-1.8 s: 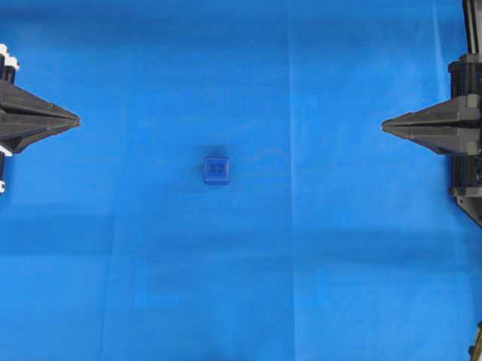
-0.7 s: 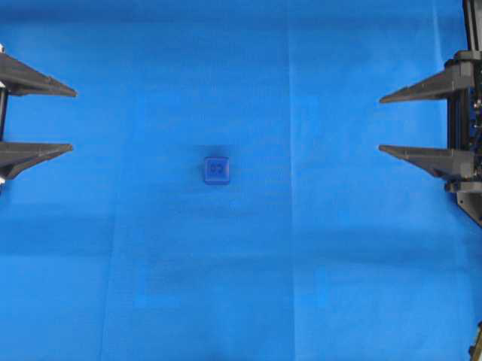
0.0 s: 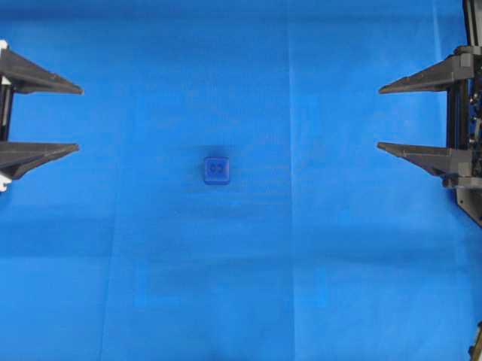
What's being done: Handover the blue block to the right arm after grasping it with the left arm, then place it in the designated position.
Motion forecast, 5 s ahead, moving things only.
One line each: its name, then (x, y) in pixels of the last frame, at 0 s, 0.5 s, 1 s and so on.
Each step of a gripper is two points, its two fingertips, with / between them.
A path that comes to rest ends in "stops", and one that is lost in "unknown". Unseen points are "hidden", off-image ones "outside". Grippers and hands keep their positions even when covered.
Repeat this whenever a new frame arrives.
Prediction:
robot's left gripper: (84, 83)/(74, 154) (163, 78)/(159, 149) (230, 91)/(229, 158) (233, 99)/(233, 163) (226, 110)/(227, 173) (226, 117)/(226, 178) (226, 117)/(227, 178) (226, 117)/(227, 178) (226, 117)/(228, 178) (229, 131)/(231, 187) (229, 145)/(231, 195)
robot's right gripper: (387, 152)/(385, 83) (385, 151)/(383, 82) (384, 152)/(382, 83) (384, 151)/(382, 83) (384, 150)/(382, 82) (383, 151)/(382, 82) (382, 151)/(381, 83) (382, 151)/(380, 83) (382, 152)/(380, 84) (379, 152)/(377, 85) (376, 153)/(375, 86)

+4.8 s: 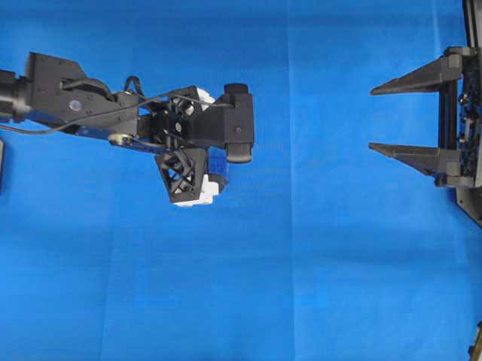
blue block: (217, 171) (217, 171) (217, 170) (216, 169) (213, 166) (207, 154) (199, 136) (195, 131) (192, 126) stops
robot's left gripper: (230, 141)/(232, 193) (226, 150)/(228, 198) (225, 155)/(227, 201) (220, 166)/(221, 191) (213, 165)/(214, 190) (216, 149)/(216, 177) (208, 128)/(208, 160) (205, 122)/(205, 155) (204, 120)/(204, 154) (204, 120)/(204, 154) (212, 120)/(212, 153)

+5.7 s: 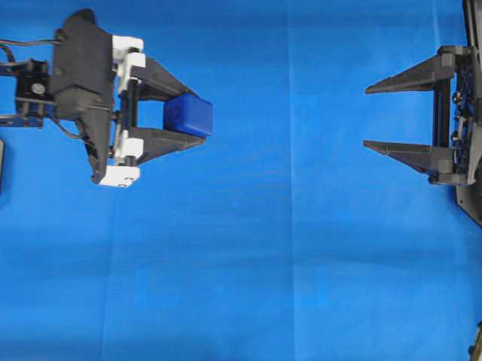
blue block: (188, 116) (183, 109) (181, 109) stops
robot's left gripper: (203, 105)/(202, 140) (198, 98)/(197, 134) (197, 98)/(196, 134) (196, 98)/(196, 134) stops
robot's right gripper: (370, 150)/(370, 84) (370, 150)/(370, 84) (371, 153)/(375, 81) (369, 148)/(380, 102) (367, 149)/(377, 112) (367, 149)/(377, 112) (367, 149)/(378, 112) (362, 146)/(372, 109) (290, 150)/(286, 111) (202, 145)/(182, 106) (170, 143)/(147, 104)

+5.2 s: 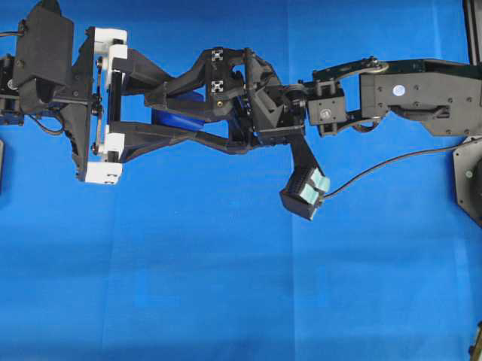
blue block: (178, 110) (177, 109) (177, 108) (177, 109) (194, 109) (264, 108) (276, 107) (279, 104) (281, 102) (284, 100) (286, 98)
robot's left gripper: (193, 98)/(192, 134) (193, 98)/(192, 135) (192, 99)/(191, 135) (192, 87)/(190, 156) (185, 91)/(182, 159) (164, 87)/(159, 156) stops
robot's right gripper: (170, 143)/(147, 104) (167, 119)/(152, 97) (167, 118)/(152, 96) (168, 117)/(152, 94) (184, 119)/(170, 97) (251, 120)/(243, 97) (262, 118)/(255, 94) (262, 129)/(257, 91) (264, 130)/(263, 88) (267, 122)/(269, 85) (268, 122)/(270, 84)

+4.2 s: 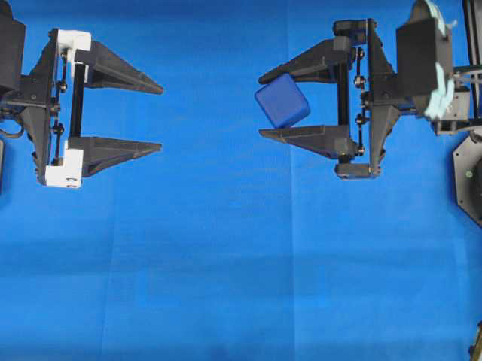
blue block: (282, 101) (284, 99) (287, 97) (294, 104) (302, 114) (306, 123) (295, 131) (284, 139) (254, 151) (229, 161) (219, 165)
robot's right gripper: (264, 127)/(265, 88) (267, 123)/(269, 85) (268, 121)/(271, 84) (269, 120)/(272, 83) (278, 134)/(284, 99) (291, 144)/(298, 110) (291, 143)/(298, 110) (281, 152)/(288, 120) (243, 169)/(249, 141) (220, 181)/(225, 156) (212, 184)/(216, 160)

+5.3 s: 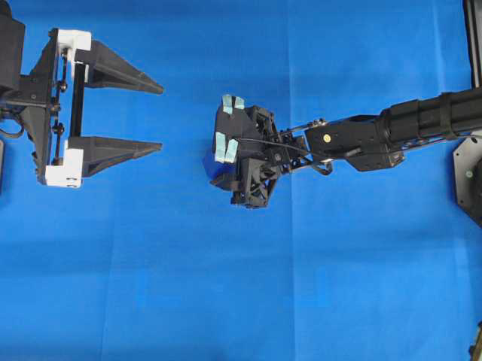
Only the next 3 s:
blue block: (217, 165) (227, 168) (238, 170) (244, 171) stops
robot's right gripper: (211, 184)/(216, 160) (210, 193)/(218, 153) (211, 185)/(220, 144) (233, 156)/(246, 109) (280, 121)/(297, 69) (294, 119)/(309, 66) (305, 126)/(311, 66)

